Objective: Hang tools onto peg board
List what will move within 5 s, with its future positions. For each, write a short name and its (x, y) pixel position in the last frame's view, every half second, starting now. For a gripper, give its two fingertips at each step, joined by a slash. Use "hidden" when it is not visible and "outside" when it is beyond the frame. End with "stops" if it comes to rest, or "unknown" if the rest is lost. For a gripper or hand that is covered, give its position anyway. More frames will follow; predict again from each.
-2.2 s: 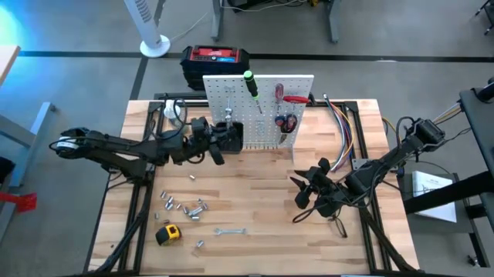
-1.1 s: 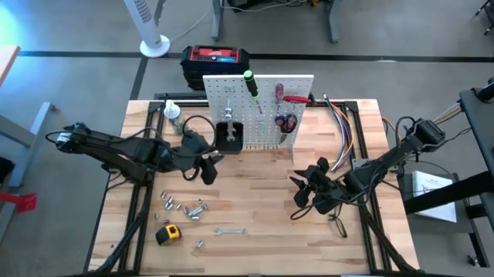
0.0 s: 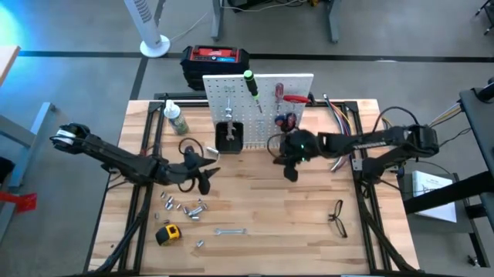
robot's left gripper: (217, 161)/(220, 168) (214, 165)/(216, 171) (210, 169)/(213, 175) (212, 181)/(214, 188) (212, 204)/(212, 212) (216, 217)/(215, 225) (217, 215)/(217, 223) (222, 208)/(223, 216) (219, 206)/(220, 214) stops
robot's right gripper: (273, 163)/(273, 163) (271, 160)/(271, 160) (266, 173)/(266, 172) (259, 192)/(259, 192) (244, 205)/(244, 203) (244, 224)/(242, 217) (244, 226)/(242, 219) (250, 236)/(248, 231) (243, 237)/(243, 237) (245, 224)/(245, 224) (234, 196)/(234, 196)

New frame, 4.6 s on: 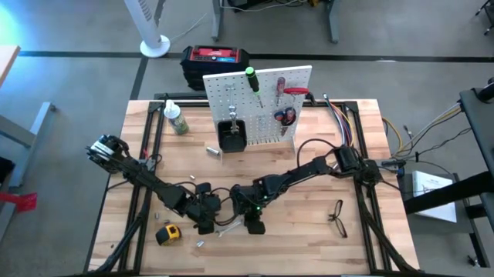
silver wrench: (230, 228) (227, 223) (226, 222) (226, 222) (228, 222) (229, 232) (230, 227) (231, 219) (232, 214) (235, 211) (235, 210)
robot's left gripper: (218, 206)/(218, 213) (218, 205)/(219, 213) (221, 204)/(222, 211) (224, 214)/(224, 222) (224, 213)/(225, 220) (225, 208)/(227, 215) (226, 206)/(227, 213) (227, 204)/(229, 212) (227, 204)/(229, 211) (228, 198)/(229, 205) (230, 195)/(231, 203)
robot's right gripper: (245, 222)/(245, 222) (235, 196)/(235, 196) (233, 207)/(235, 204) (232, 206)/(235, 198) (230, 208)/(232, 201) (234, 218)/(235, 214) (233, 212)/(233, 212) (240, 209)/(241, 207) (249, 202)/(249, 202) (257, 187)/(257, 187) (253, 199)/(253, 199)

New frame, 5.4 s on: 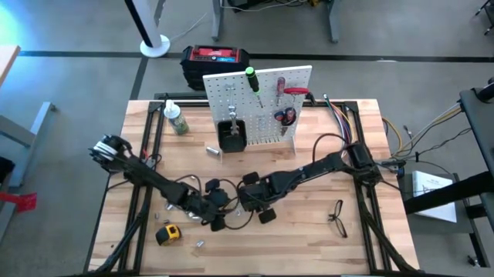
silver wrench: (235, 209) (237, 209) (237, 207) (238, 204) (240, 201) (242, 199) (244, 197) (245, 197) (245, 196) (249, 193) (251, 191)
robot's left gripper: (232, 201)/(233, 209) (235, 206)/(237, 213) (235, 205)/(236, 213) (238, 199)/(239, 207) (237, 195)/(238, 202) (237, 195)/(238, 202) (236, 195)/(237, 202) (236, 195)/(238, 202) (234, 199)/(235, 206) (236, 195)/(238, 203) (240, 188)/(242, 195)
robot's right gripper: (253, 204)/(250, 198) (253, 202)/(252, 200) (252, 198)/(252, 198) (254, 198)/(254, 197) (263, 186)/(264, 183) (262, 189)/(264, 182) (259, 190)/(261, 185) (262, 189)/(263, 189) (265, 183)/(265, 183) (265, 187)/(265, 186) (268, 195)/(268, 195)

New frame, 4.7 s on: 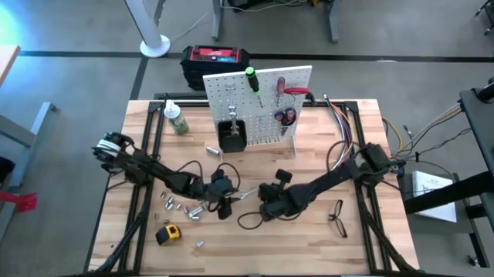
silver wrench: (250, 192) (252, 191) (252, 191) (251, 190) (250, 189) (249, 187) (248, 185) (251, 183) (255, 178) (257, 172) (258, 190)
robot's left gripper: (238, 192)/(240, 199) (240, 187)/(241, 194) stops
robot's right gripper: (266, 189)/(266, 189) (272, 186)/(272, 186) (268, 183)/(272, 180) (263, 186)/(267, 183) (258, 186)/(262, 183) (255, 180)/(257, 178) (252, 179)/(252, 179) (259, 176)/(263, 173) (260, 169)/(266, 165) (257, 166)/(262, 163) (258, 192)/(260, 189)

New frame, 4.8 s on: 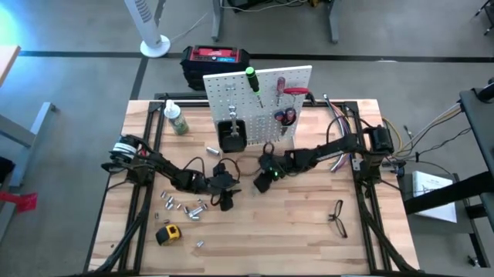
silver wrench: (259, 185) (257, 199) (257, 204) (261, 203) (261, 199) (247, 195) (234, 192) (232, 188) (231, 184) (229, 181) (227, 180)
robot's right gripper: (257, 182)/(260, 178) (261, 196)/(265, 194) (263, 193)/(269, 193) (260, 194)/(265, 194) (267, 189)/(267, 189) (264, 182)/(264, 182) (249, 181)/(249, 181) (233, 183)/(233, 183) (233, 183)/(233, 183) (234, 181)/(234, 181) (241, 182)/(244, 178)

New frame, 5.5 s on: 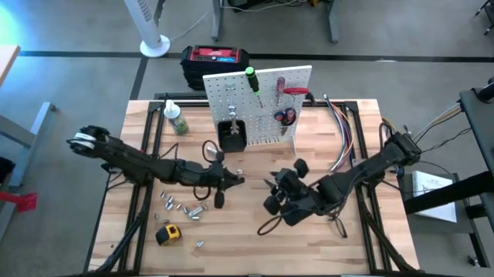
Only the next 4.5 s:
silver wrench: (240, 176) (245, 158) (238, 143) (234, 141) (233, 136) (234, 127) (233, 122) stops
robot's left gripper: (245, 180)/(245, 180) (253, 165)/(253, 165) (244, 151)/(244, 151) (240, 155)/(240, 155) (242, 140)/(242, 140) (244, 137)/(244, 137) (242, 135)/(242, 135) (234, 137)/(236, 141) (220, 148)/(223, 153) (212, 155)/(215, 160)
robot's right gripper: (265, 179)/(270, 173) (290, 183)/(293, 180) (293, 177)/(295, 176) (279, 172)/(279, 172) (265, 177)/(265, 177) (263, 173)/(263, 172) (263, 173)/(263, 173) (262, 176)/(262, 174) (274, 137)/(274, 135) (288, 103)/(293, 91)

